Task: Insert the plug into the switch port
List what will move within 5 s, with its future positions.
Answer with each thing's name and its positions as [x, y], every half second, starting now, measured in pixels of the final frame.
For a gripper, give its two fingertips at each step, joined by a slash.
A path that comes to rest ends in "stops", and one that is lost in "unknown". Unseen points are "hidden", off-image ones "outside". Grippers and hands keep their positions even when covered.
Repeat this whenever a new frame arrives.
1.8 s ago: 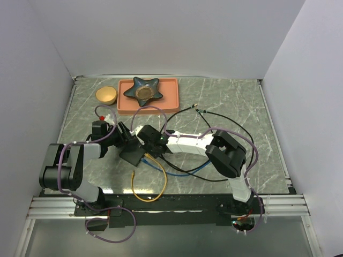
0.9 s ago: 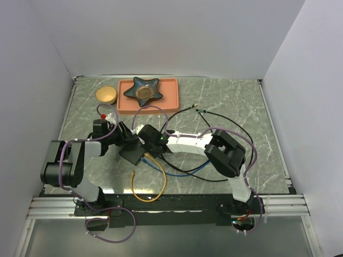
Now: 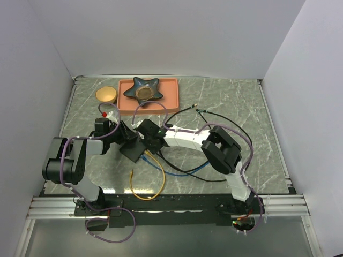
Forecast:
black ethernet cable: [186, 140] [186, 140] [186, 140] [186, 140] [186, 140] [186, 140] [186, 140] [186, 140] [184, 140] [194, 135] [222, 123]
robot's left gripper: [133, 137]/[137, 135] [133, 136]/[137, 134] [129, 140]/[136, 136] [120, 137]/[130, 132] [108, 128]/[122, 123] [109, 129]/[122, 124] [110, 130]/[124, 125] stops
robot's right gripper: [153, 150]/[153, 150] [153, 150]/[153, 149] [150, 150]/[153, 147] [146, 143]/[159, 132] [172, 130]/[187, 125] [188, 124]/[204, 122] [191, 114]/[207, 114] [195, 115]/[204, 116] [200, 114]/[200, 114] [220, 89]/[220, 89] [268, 79]/[268, 79]

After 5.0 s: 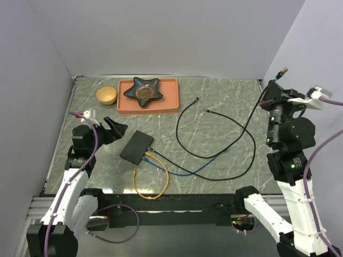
black ethernet cable: [224, 122] [195, 136] [176, 146] [175, 147] [174, 147] [174, 146] [173, 146] [171, 142] stops
robot's left gripper: [113, 130]/[126, 125] [115, 130]/[127, 125] [124, 131]/[134, 129] [128, 130]/[136, 130] [135, 131]/[140, 136] [142, 133]/[146, 138] [146, 133]/[146, 133] [139, 121]/[139, 121] stops
robot's right gripper: [269, 79]/[269, 79] [194, 98]/[194, 98] [156, 138]/[156, 138] [149, 142]/[149, 142] [150, 143]/[150, 143] [150, 144]/[150, 144] [151, 144]/[151, 143] [147, 138]/[155, 123] [143, 139]/[152, 126] [141, 131]/[147, 123] [141, 131]/[143, 128]

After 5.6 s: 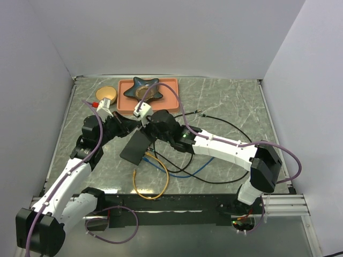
black ethernet cable: [170, 140] [178, 142] [214, 141] [225, 144] [195, 152] [191, 155] [186, 161] [185, 161] stops
robot's left gripper: [139, 122]/[139, 122] [135, 125]/[144, 121] [135, 125]/[145, 121] [134, 126]/[144, 122] [123, 132]/[134, 126] [123, 138]/[134, 132] [125, 140]/[136, 134] [128, 139]/[137, 134] stops
robot's right gripper: [142, 129]/[142, 129] [165, 121]/[165, 121] [259, 90]/[259, 90] [230, 90]/[230, 90] [174, 132]/[174, 132] [161, 144]/[161, 144] [160, 149]/[160, 149] stops

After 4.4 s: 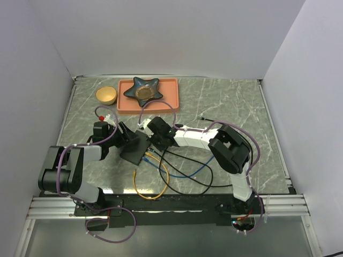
black network switch: [137, 147] [137, 147] [137, 147] [137, 147] [134, 146] [134, 145] [132, 143] [132, 142] [132, 141] [133, 142] [136, 145]
black ethernet cable: [183, 160] [183, 160] [182, 161] [182, 161] [180, 159] [179, 159] [178, 155] [177, 153] [178, 152] [179, 149] [184, 142]
black ethernet cable: [208, 156] [208, 156] [208, 156] [208, 156] [207, 155] [206, 155] [205, 154] [205, 153] [206, 152] [206, 151] [206, 143]
yellow ethernet cable: [152, 178] [152, 178] [152, 178] [152, 178] [151, 176] [150, 175] [150, 172] [150, 171] [151, 170] [152, 168] [162, 166]
blue ethernet cable: [183, 165] [183, 165] [183, 165] [183, 165] [182, 164] [181, 163] [180, 161] [180, 160] [180, 159] [180, 158] [182, 155]
robot's left gripper: [130, 140]/[138, 135] [130, 139]/[138, 135] [131, 139]/[138, 135] [132, 139]/[138, 135] [131, 138]/[137, 134] [130, 137]/[136, 134] [129, 135]/[133, 133] [128, 134]/[132, 132] [129, 132]/[134, 131] [128, 134]/[135, 132] [126, 138]/[137, 134]
robot's right gripper: [158, 147]/[158, 147] [158, 148]/[158, 148] [157, 148]/[157, 148] [157, 148]/[157, 148] [155, 146]/[155, 146] [154, 145]/[154, 145] [151, 142]/[151, 142] [151, 141]/[151, 141] [151, 139]/[151, 139] [151, 139]/[151, 138] [144, 134]/[153, 124]

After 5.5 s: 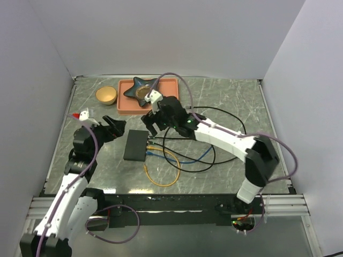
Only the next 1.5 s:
robot's left gripper: [110, 126]/[124, 121] [103, 124]/[117, 119] stops
robot's right gripper: [147, 127]/[160, 115] [161, 136]/[174, 123] [164, 133]/[179, 121] [167, 130]/[182, 118]

